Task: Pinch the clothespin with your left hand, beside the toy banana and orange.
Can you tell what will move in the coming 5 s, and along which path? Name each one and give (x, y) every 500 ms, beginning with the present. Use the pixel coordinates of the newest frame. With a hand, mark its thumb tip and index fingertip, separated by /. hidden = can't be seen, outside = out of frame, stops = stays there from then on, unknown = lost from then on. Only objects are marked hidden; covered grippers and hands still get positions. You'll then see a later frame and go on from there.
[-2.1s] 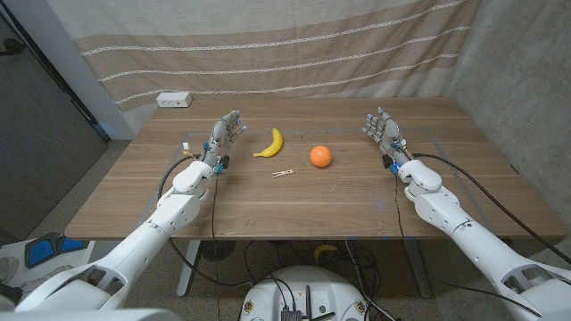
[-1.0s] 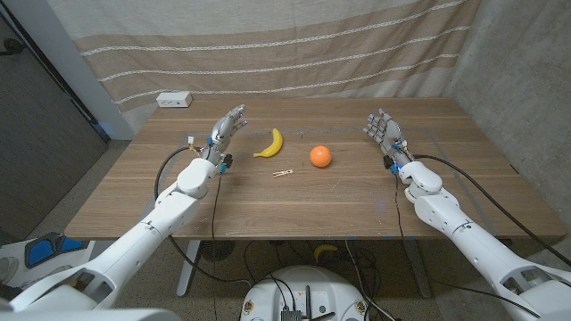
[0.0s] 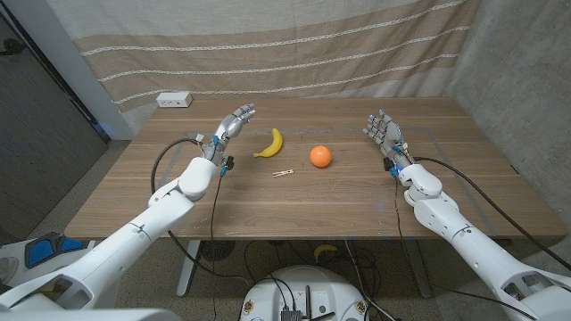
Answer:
left robot hand: (255, 111)/(252, 104) (261, 115)/(258, 107) (265, 119)/(262, 109) (268, 123)/(264, 113) (272, 128)/(267, 115) (277, 132)/(271, 118) (280, 137)/(273, 123) (280, 144)/(272, 129) (277, 149)/(269, 135) (273, 153)/(266, 140) (271, 156)/(266, 144)
right robot hand: (381, 111)/(371, 115) (382, 111)/(372, 116) (383, 113)/(373, 118) (384, 114)/(373, 119) (385, 115)/(374, 119) (387, 116)/(375, 120) (388, 117)/(377, 121) stops

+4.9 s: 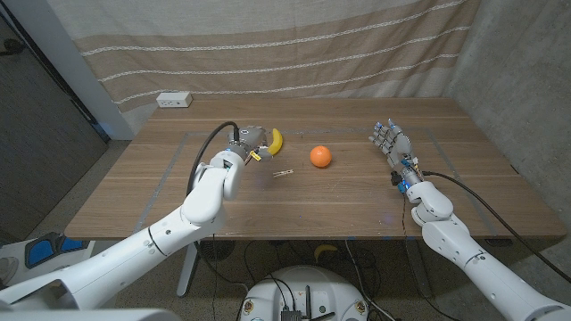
left robot hand: (271, 155)/(266, 144) (270, 160)/(267, 148) (272, 162)/(269, 151) (274, 165)/(271, 154) (276, 168)/(272, 158) (277, 170)/(273, 161) (278, 172)/(274, 165) (279, 173)/(275, 167) (280, 174)/(277, 169) stops

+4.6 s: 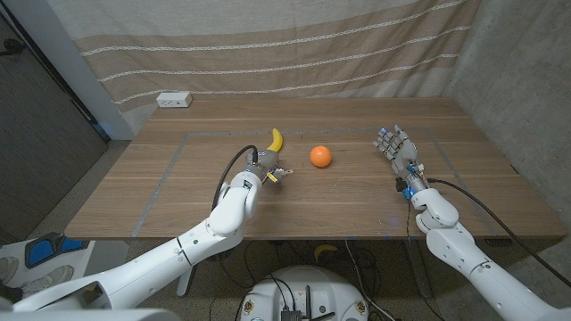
wooden clothespin: (283, 173) (283, 173) (283, 172) (282, 171) (280, 169) (279, 168) (278, 167) (277, 163) (279, 155) (280, 148) (281, 140)
left robot hand: (281, 174)/(278, 169) (281, 174)/(279, 169) (281, 174)/(279, 169) (280, 173)/(279, 168) (279, 171)/(278, 166) (277, 169)/(277, 165) (276, 169)/(275, 164) (276, 166)/(274, 161) (277, 160)/(274, 153) (278, 154)/(275, 146) (278, 147)/(274, 137)
right robot hand: (396, 125)/(383, 129) (398, 125)/(384, 129) (399, 125)/(386, 128) (401, 124)/(388, 128) (404, 123)/(389, 127) (405, 121)/(392, 126) stops

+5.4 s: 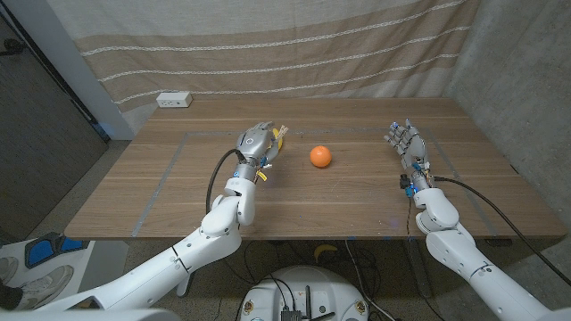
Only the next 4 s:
wooden clothespin: (281, 135) (280, 129) (279, 125) (278, 123) (276, 121) (273, 121) (270, 118) (266, 117) (264, 147)
left robot hand: (277, 141)/(273, 131) (276, 136)/(272, 126) (275, 133)/(271, 123) (274, 131)/(270, 120) (274, 130)/(270, 117) (272, 128)/(270, 115) (269, 125)/(267, 112) (265, 126)/(264, 111) (256, 130)/(254, 118)
right robot hand: (407, 119)/(394, 123) (406, 118)/(393, 121) (404, 116)/(392, 120) (401, 115)/(389, 118) (397, 114)/(385, 116) (392, 111)/(380, 115) (386, 111)/(376, 115) (380, 114)/(371, 117) (370, 112)/(363, 117)

